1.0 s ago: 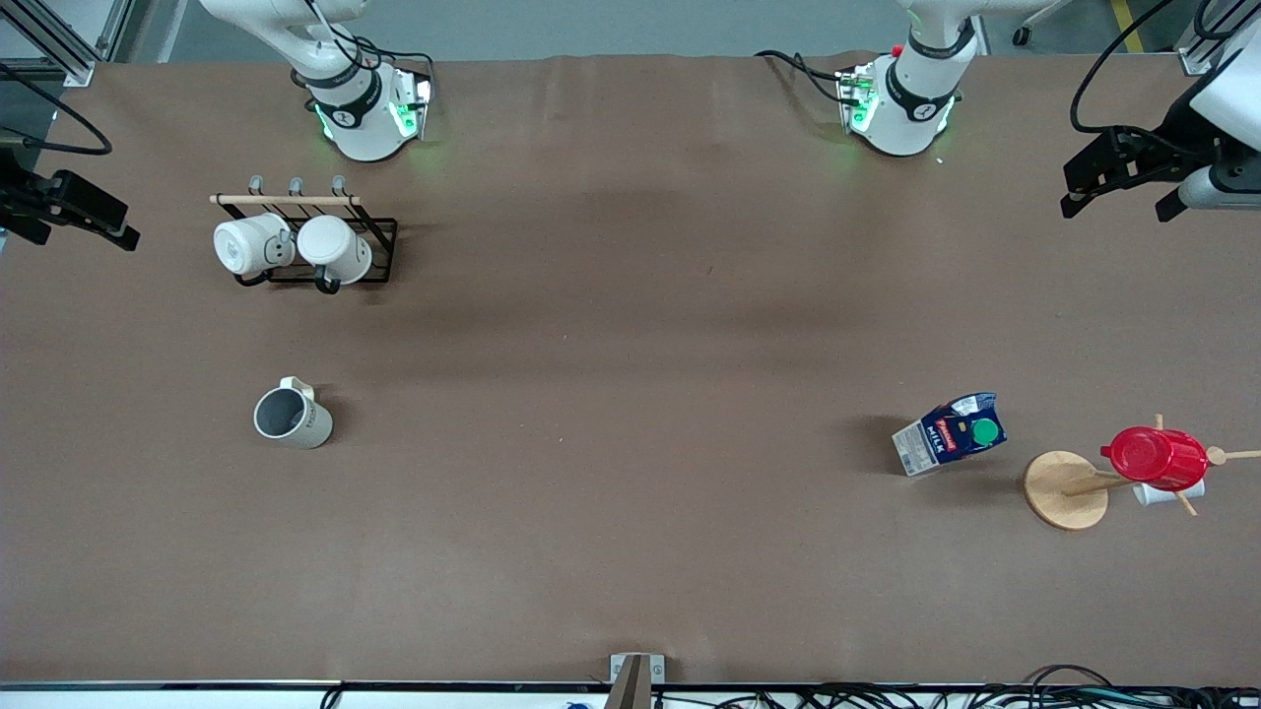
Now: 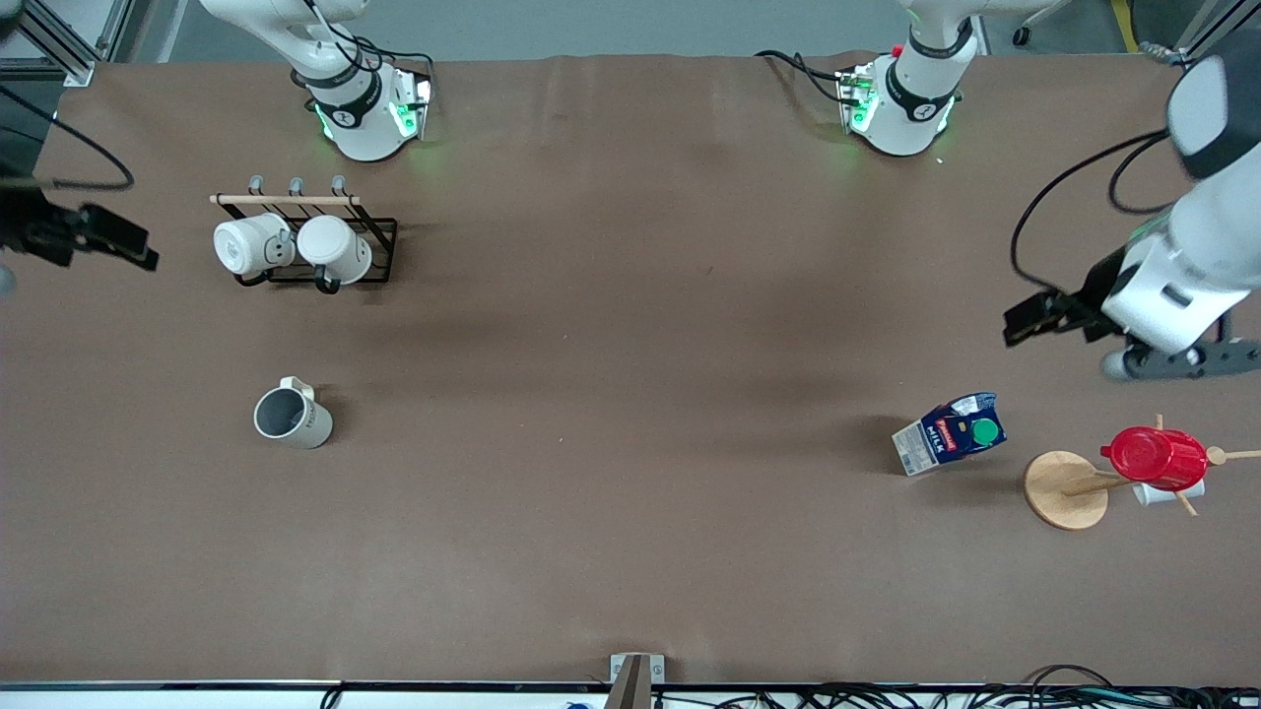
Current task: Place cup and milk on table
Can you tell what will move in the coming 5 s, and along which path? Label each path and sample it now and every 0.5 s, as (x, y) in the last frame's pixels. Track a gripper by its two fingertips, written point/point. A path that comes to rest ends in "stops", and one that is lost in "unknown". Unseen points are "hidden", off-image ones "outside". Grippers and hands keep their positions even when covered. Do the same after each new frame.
grey mug: (292, 414) (292, 414) (292, 414) (292, 414) (296, 412) (354, 401) (457, 388) (539, 385) (570, 382) stops
blue milk carton: (948, 433) (948, 433) (948, 433) (948, 433) (918, 433) (848, 424) (771, 405) (699, 389) (661, 377) (648, 372) (642, 368)
robot's left gripper: (1007, 343)/(1081, 338) (959, 411)/(1018, 396) (946, 426)/(1004, 411) (954, 427)/(986, 419) (943, 431)/(965, 427) (861, 409)/(885, 408) (768, 380)/(792, 378) (688, 366)/(711, 364) (649, 362)/(671, 360) (640, 358)/(662, 355) (633, 353)/(655, 350)
robot's right gripper: (79, 265)/(156, 268) (156, 387)/(219, 380) (220, 430)/(276, 416) (245, 425)/(290, 412) (272, 423)/(274, 422) (302, 409)/(304, 409) (456, 387)/(458, 387) (534, 384)/(536, 384) (550, 379)/(552, 380) (535, 383)/(565, 387) (419, 365)/(479, 382)

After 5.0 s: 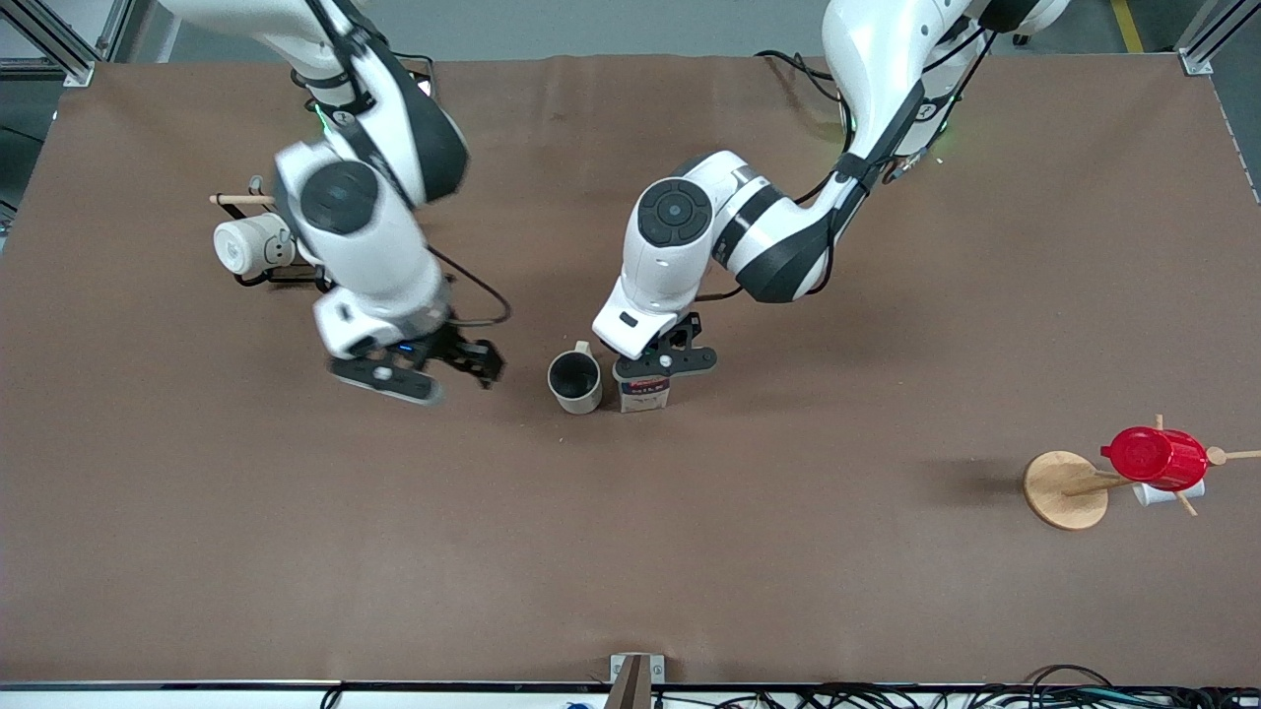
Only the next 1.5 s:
robot's left gripper: (633, 353)/(655, 351) (616, 355)/(665, 350) (795, 351)/(874, 342) (995, 270)/(1086, 271)
robot's right gripper: (427, 366)/(487, 382) (207, 331)/(274, 358) (61, 255)/(139, 268) (22, 249)/(108, 254)

